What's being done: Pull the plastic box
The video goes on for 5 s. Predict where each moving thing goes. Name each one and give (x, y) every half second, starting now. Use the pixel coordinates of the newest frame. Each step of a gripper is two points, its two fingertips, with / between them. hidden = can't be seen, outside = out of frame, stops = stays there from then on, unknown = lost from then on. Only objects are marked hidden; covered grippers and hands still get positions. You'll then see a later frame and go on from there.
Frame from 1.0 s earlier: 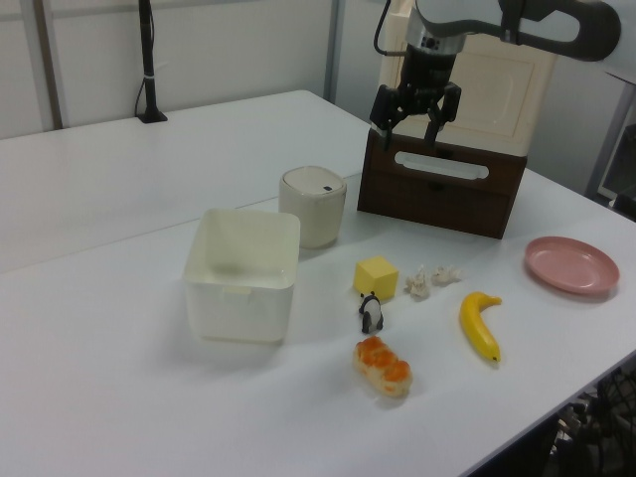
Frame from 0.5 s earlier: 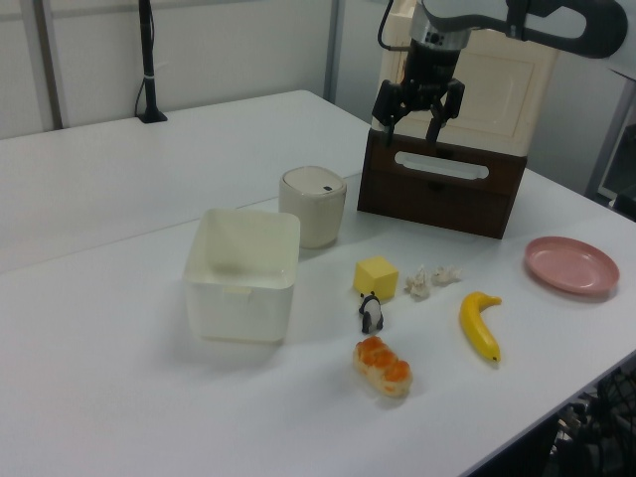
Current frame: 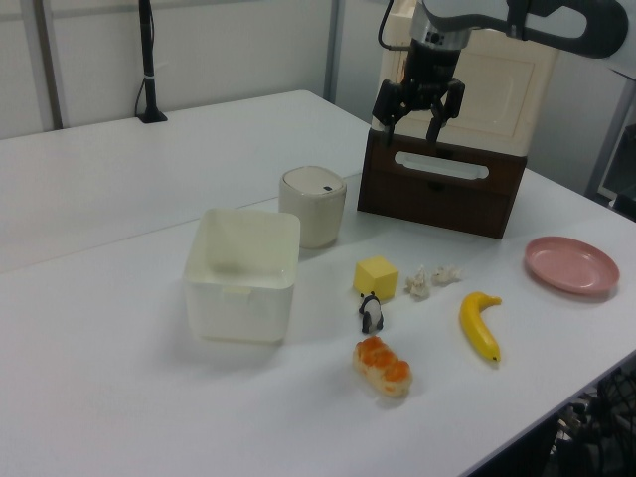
translucent white plastic box: (242, 274) (242, 274) (242, 274) (242, 274) (242, 274) (242, 274) (242, 274) (242, 274) (246, 275) (266, 277) (286, 275)
gripper: (430, 141)/(387, 144) (417, 149)/(378, 156) (391, 155)/(370, 170) (315, 178)/(304, 199) (272, 207)/(262, 231) (274, 234)/(269, 261) (277, 237)/(277, 265) (282, 245)/(281, 273) (290, 254)/(289, 282) (313, 253)/(313, 281) (333, 247)/(332, 275)

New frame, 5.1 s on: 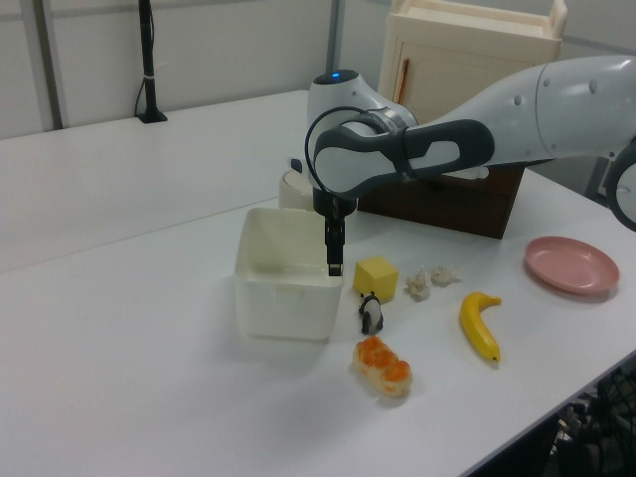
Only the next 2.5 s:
translucent white plastic box: (290, 274) (305, 273) (310, 272) stops
gripper: (335, 246)/(334, 274) (351, 244)/(350, 272) (348, 223)/(342, 252) (349, 166)/(311, 178) (469, 131)/(425, 135) (471, 138)/(427, 141)

